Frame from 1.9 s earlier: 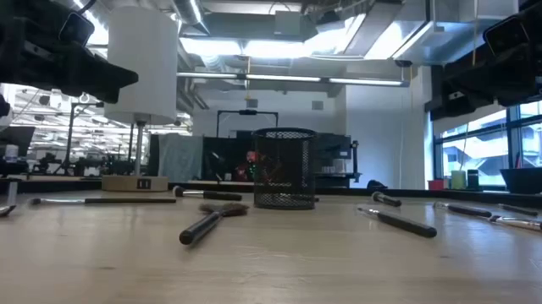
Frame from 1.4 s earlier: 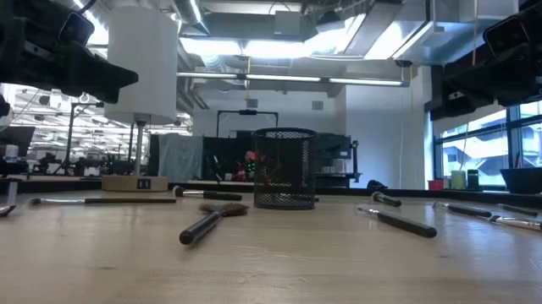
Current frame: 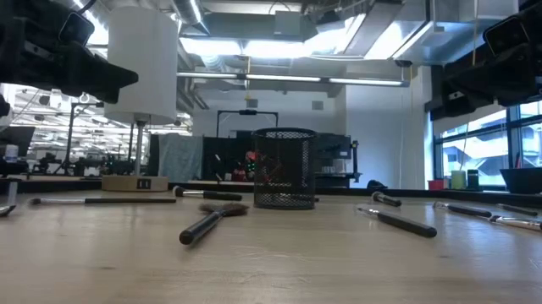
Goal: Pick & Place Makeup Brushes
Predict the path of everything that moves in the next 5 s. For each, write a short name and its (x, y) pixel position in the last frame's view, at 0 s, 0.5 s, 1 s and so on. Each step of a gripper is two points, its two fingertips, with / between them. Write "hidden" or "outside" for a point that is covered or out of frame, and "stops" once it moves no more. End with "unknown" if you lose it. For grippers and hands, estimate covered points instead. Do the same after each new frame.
round fluffy makeup brush: (386, 199) (386, 199) (386, 199) (386, 199) (386, 199) (386, 199) (386, 199) (388, 199) (381, 184) (314, 123) (270, 106)
robot's left gripper: (137, 79)/(136, 79) (137, 79)/(136, 79) (137, 79)/(136, 79) (148, 66)/(148, 66) (150, 44)/(150, 44) (155, 63)/(155, 62) (164, 87)/(164, 87) (165, 102)/(165, 102) stops
robot's right gripper: (459, 83)/(454, 85) (456, 85)/(451, 87) (444, 50)/(439, 51) (423, 19)/(422, 22) (402, 93)/(405, 94) (379, 143)/(389, 145) (377, 185)/(390, 186) (386, 210)/(395, 210) (371, 197)/(375, 197) (296, 97)/(299, 100) (259, 100)/(263, 102)

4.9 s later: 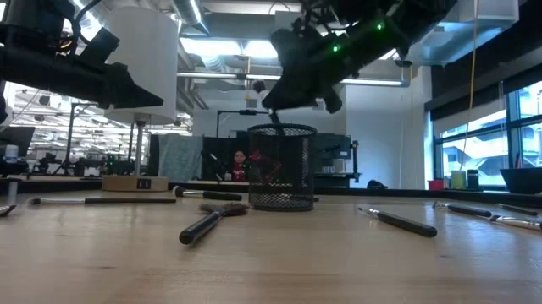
round fluffy makeup brush: (271, 114) (265, 73) (261, 98) (275, 158) stops
thin black makeup brush: (290, 198) (290, 198) (290, 198) (290, 198) (290, 198) (293, 198) (300, 197) (306, 197) stops
robot's left gripper: (163, 103)/(163, 103) (163, 103)/(163, 103) (163, 103)/(163, 103) (162, 100)/(163, 100) (162, 101)/(163, 101) (160, 89)/(160, 89) (157, 61)/(157, 61) (164, 74)/(164, 74) (175, 103)/(175, 103) (192, 129)/(192, 129) (207, 143)/(208, 143)
robot's right gripper: (265, 104)/(268, 106) (258, 56)/(261, 60) (252, 82)/(256, 88) (282, 84)/(292, 89) (285, 153)/(295, 157) (287, 190)/(296, 191) (292, 200)/(296, 200) (290, 188)/(290, 188) (275, 168)/(275, 168) (276, 176)/(276, 176) (273, 183)/(275, 184)

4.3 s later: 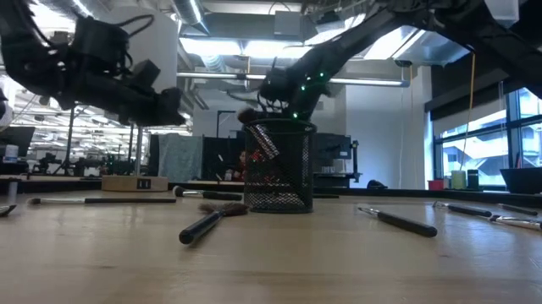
thin black makeup brush: (307, 197) (307, 197) (307, 197) (292, 182) (262, 130) (264, 94) (274, 115) (277, 161) (278, 171) stops
robot's left gripper: (186, 122)/(186, 122) (202, 137)/(202, 137) (211, 153)/(211, 153) (210, 152)/(210, 152) (216, 134)/(216, 134) (220, 146)/(220, 146) (225, 122)/(226, 122) (222, 116)/(225, 116) (209, 136)/(211, 138) (182, 165)/(179, 166) (180, 192)/(174, 196)
robot's right gripper: (275, 172)/(275, 172) (272, 179)/(274, 179) (271, 194)/(273, 194) (274, 192)/(274, 192) (238, 122)/(238, 122) (243, 73)/(243, 73) (259, 29)/(259, 29) (247, 42)/(246, 45) (250, 51)/(251, 58) (295, 79)/(296, 83) (303, 109)/(305, 113)

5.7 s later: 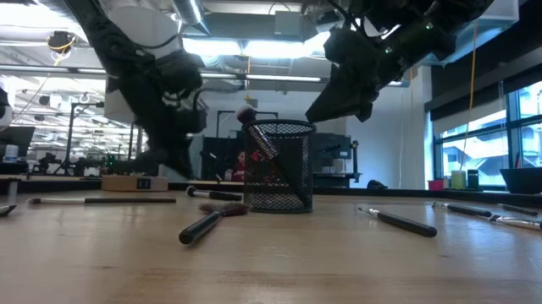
white-tipped makeup brush: (214, 194) (213, 194) (213, 194) (212, 195) (223, 166) (242, 119) (260, 95) (263, 120) (257, 153) stops
robot's left gripper: (192, 176)/(192, 176) (207, 156)/(205, 159) (198, 168)/(190, 173) (197, 192)/(187, 197) (190, 184)/(189, 185) (235, 91)/(234, 92) (245, 88)/(244, 89) (256, 64)/(251, 74) (240, 60)/(234, 77) (227, 111)/(226, 117) (226, 120)/(228, 122)
robot's right gripper: (308, 116)/(310, 120) (325, 136)/(328, 138) (325, 136)/(327, 137) (325, 135)/(327, 136) (326, 134)/(328, 136) (325, 134)/(328, 136) (317, 126)/(320, 128) (295, 88)/(297, 93) (353, 120)/(358, 123) (425, 149)/(431, 148) (434, 191)/(442, 191)

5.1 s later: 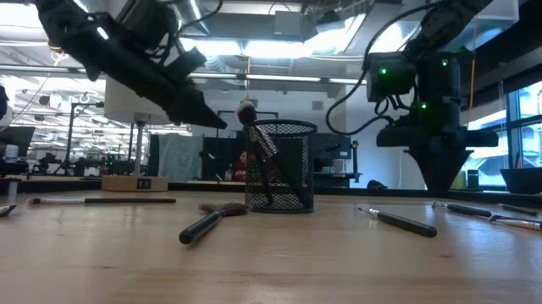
small-tipped black makeup brush: (462, 209) (465, 209) (437, 193) (364, 147) (281, 95) (282, 130) (282, 165) stops
robot's left gripper: (224, 125)/(226, 127) (216, 135)/(218, 137) (215, 134)/(217, 137) (215, 135)/(217, 137) (215, 136)/(217, 137) (214, 137)/(216, 139) (212, 146)/(214, 149) (216, 161)/(218, 164) (209, 185)/(211, 188) (222, 178)/(225, 180) (222, 177)/(225, 180)
robot's right gripper: (433, 194)/(441, 193) (428, 207)/(436, 208) (417, 200)/(418, 200) (312, 75)/(312, 75) (271, 55)/(271, 55) (265, 64)/(269, 71) (352, 89)/(362, 92) (447, 154)/(456, 151) (438, 172)/(453, 175) (468, 178)/(488, 184) (506, 219)/(527, 221)

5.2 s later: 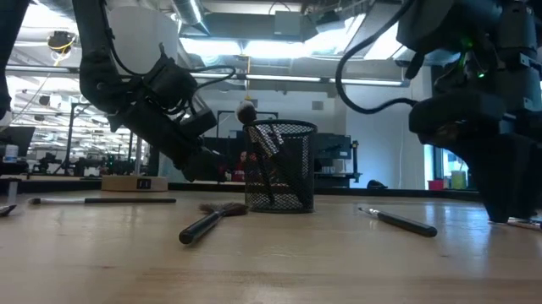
angled brush with long silver ferrule: (537, 225) (522, 224) (497, 220) (491, 219) (490, 219) (448, 187) (306, 90) (288, 137) (277, 165) stops
robot's right gripper: (498, 225)/(517, 227) (485, 223)/(486, 223) (441, 179)/(441, 179) (424, 195)/(435, 200) (438, 218)/(443, 220) (387, 173)/(387, 173) (275, 33)/(275, 33) (264, 64)/(267, 68) (303, 89)/(315, 100) (353, 183)/(373, 193) (361, 228)/(383, 236)

